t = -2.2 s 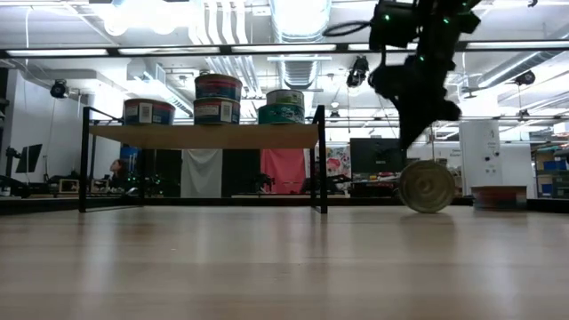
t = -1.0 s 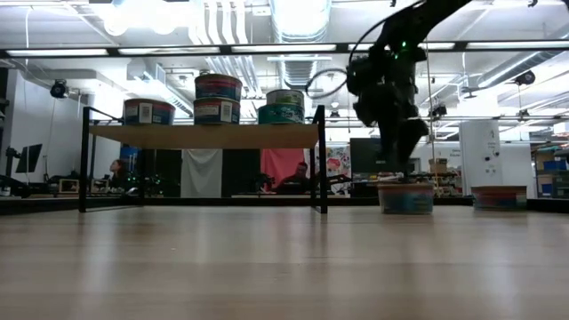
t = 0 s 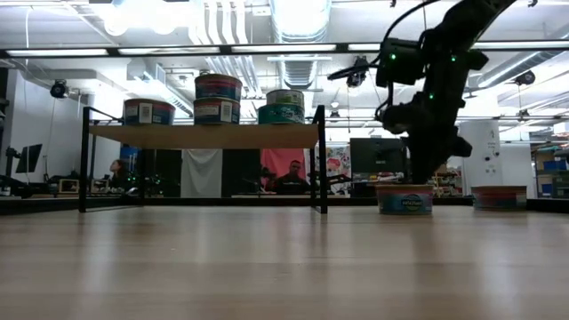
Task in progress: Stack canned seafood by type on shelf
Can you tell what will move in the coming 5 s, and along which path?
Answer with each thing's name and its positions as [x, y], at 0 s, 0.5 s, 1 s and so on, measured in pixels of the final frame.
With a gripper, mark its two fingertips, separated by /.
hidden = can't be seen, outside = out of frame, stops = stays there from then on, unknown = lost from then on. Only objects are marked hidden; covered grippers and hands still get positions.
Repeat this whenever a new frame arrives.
blue and pink salmon can: [405, 199] [406, 202] [406, 203] [404, 203] [400, 203] [394, 204] stops
robot's left gripper: outside outside outside [242, 22]/[242, 22] [301, 68]/[301, 68] [323, 76]/[323, 76] [390, 112]/[390, 112] [389, 128]/[389, 128] [369, 149]/[369, 149] [364, 174]/[364, 174] [362, 179]/[362, 179]
robot's right gripper: [417, 188]/[417, 188] [388, 144]/[388, 144] [463, 181]/[463, 181] [420, 185]/[420, 185] [396, 184]/[396, 184] [369, 151]/[369, 151] [436, 131]/[436, 131] [446, 165]/[446, 165] [439, 164]/[439, 164] [431, 163]/[432, 163] [410, 154]/[427, 167]

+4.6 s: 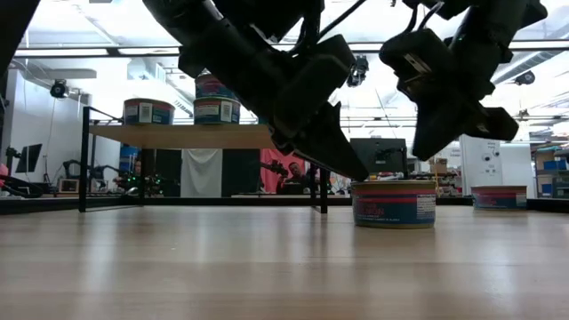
blue and pink salmon can: [394, 204] [393, 204] [392, 204] [380, 199] [349, 193] [345, 203] [343, 203] [345, 203] [346, 203] [348, 203] [346, 196]
robot's left gripper: [363, 176]/[363, 176] [361, 180]/[361, 180] [361, 180]/[361, 180] [355, 185]/[355, 185] [353, 190]/[353, 190] [359, 150]/[359, 150] [334, 183]/[334, 183] [339, 166]/[339, 166] [325, 178]/[325, 178] [333, 161]/[333, 161] [325, 186]/[325, 186]
robot's right gripper: [419, 158]/[422, 160] [410, 154]/[430, 169] [406, 156]/[432, 177] [401, 165]/[428, 193] [400, 163]/[415, 187] [385, 164]/[403, 186] [367, 150]/[388, 179] [359, 142]/[381, 176] [360, 142]/[382, 177] [362, 141]/[385, 178] [364, 139]/[388, 177]

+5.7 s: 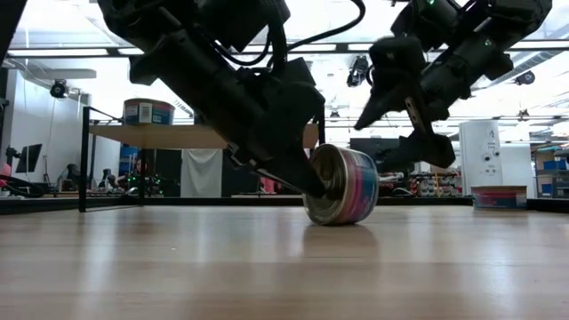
blue and pink salmon can: [340, 185] [346, 185] [350, 186] [356, 177] [341, 101] hidden hidden hidden hidden hidden [220, 186]
robot's left gripper: [323, 191]/[323, 191] [330, 185]/[330, 185] [333, 184]/[333, 184] [317, 176]/[317, 176] [277, 77]/[277, 77] outside outside outside outside outside [179, 6]/[181, 4]
robot's right gripper: [358, 134]/[379, 172] [348, 127]/[368, 171] [328, 159]/[355, 190] [339, 179]/[353, 191] [339, 94]/[349, 114] outside/[300, 6] outside outside outside outside outside

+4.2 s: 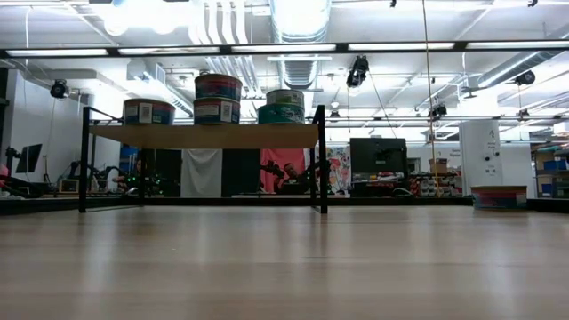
blue and pink salmon can: hidden hidden [230, 186] [303, 185] [347, 185] [360, 185] [348, 142] hidden hidden hidden hidden
robot's left gripper: outside outside [180, 8]/[181, 8] [195, 10]/[195, 10] [201, 16]/[201, 16] [202, 15]/[202, 15] [203, 13]/[203, 13] outside outside outside outside
robot's right gripper: outside outside outside/[279, 8] [338, 60]/[337, 94] [368, 143]/[362, 161] [364, 177]/[353, 187] [358, 153]/[354, 163] outside outside outside outside

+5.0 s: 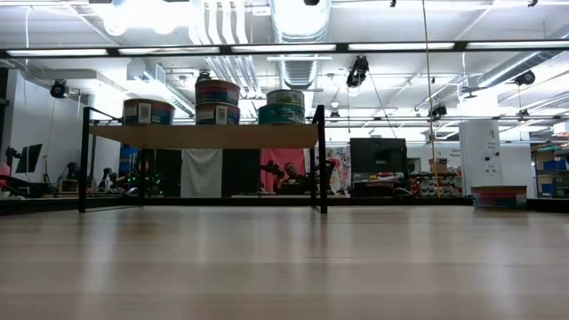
blue and pink salmon can: hidden hidden [148, 57] [140, 68] [147, 70] [154, 68] [153, 64] [153, 59] [155, 63] [152, 71] [147, 78]
robot's left gripper: outside [176, 12]/outside [140, 55]/[154, 42] [127, 73]/[144, 64] [134, 73]/[150, 64] [136, 57]/[152, 46] [123, 41]/[137, 29] [153, 50]/[165, 36] [140, 62]/[152, 49] [138, 79]/[152, 67] [137, 84]/[151, 73]
robot's right gripper: outside outside outside outside outside outside/[272, 5] outside/[273, 10] outside/[276, 14] outside/[278, 20] stops

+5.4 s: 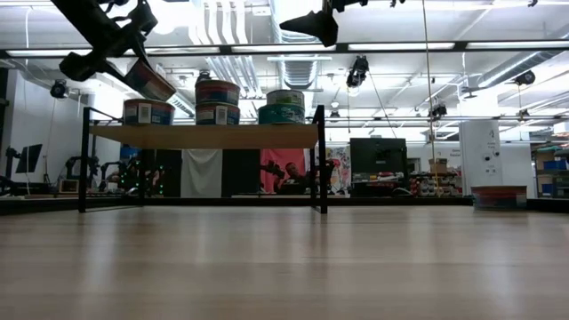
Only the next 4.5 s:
robot's left gripper: [139, 88]/[153, 77] [138, 88]/[151, 77] [137, 90]/[152, 78] [137, 90]/[151, 78] [133, 93]/[152, 79] [132, 95]/[153, 78] [131, 96]/[152, 78] [128, 97]/[149, 80] [129, 97]/[153, 78] [123, 70]/[145, 51]

